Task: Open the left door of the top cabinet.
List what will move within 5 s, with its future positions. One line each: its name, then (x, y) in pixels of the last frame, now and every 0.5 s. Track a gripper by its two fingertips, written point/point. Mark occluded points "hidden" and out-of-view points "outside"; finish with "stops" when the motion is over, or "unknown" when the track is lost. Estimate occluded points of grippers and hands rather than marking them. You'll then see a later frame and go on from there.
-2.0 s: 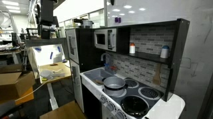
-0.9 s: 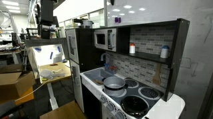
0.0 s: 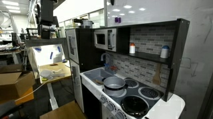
silver toy microwave door: (105, 40) (105, 40) (105, 40) (103, 40) (100, 40) stops
white VR headset: (51, 74) (51, 74) (50, 74) (48, 74) (45, 75) stops

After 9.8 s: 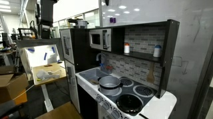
black robot gripper: (46, 39)/(43, 36) (49, 38)/(46, 36) (64, 41)/(59, 38) (71, 44)/(69, 40) (73, 47)/(75, 41) (78, 49)/(81, 43) (83, 49)/(87, 43) (84, 49)/(88, 43) (85, 49)/(88, 43) (86, 48)/(89, 42) (91, 47)/(94, 41)

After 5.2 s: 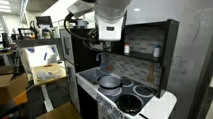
black robot gripper: (93, 47)/(96, 41) (94, 44)/(98, 39) (96, 42)/(99, 37) (98, 41)/(101, 37) (100, 41)/(102, 37) (101, 41)/(103, 38) (102, 41)/(103, 39) (103, 41)/(104, 39) (105, 41)/(106, 40) (106, 41)/(107, 40) (102, 42)/(103, 41)

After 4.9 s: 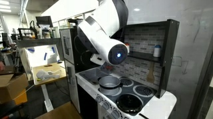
black robot gripper: (103, 42)/(104, 41) (98, 43)/(98, 42) (89, 44)/(90, 43) (84, 44)/(84, 43) (86, 41)/(86, 40) (93, 38)/(91, 36) (97, 37)/(93, 35) (97, 38)/(93, 36) (99, 40)/(94, 38) (101, 41)/(97, 38) (104, 40)/(99, 38)

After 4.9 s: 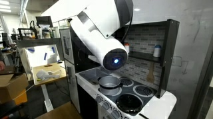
black robot gripper: (103, 40)/(99, 38) (106, 40)/(101, 38) (103, 41)/(98, 39) (99, 41)/(95, 39) (96, 41)/(92, 39) (92, 41)/(88, 39) (85, 42)/(82, 40) (79, 41)/(76, 39) (75, 39)/(73, 37) (74, 38)/(72, 36) (74, 38)/(72, 36)

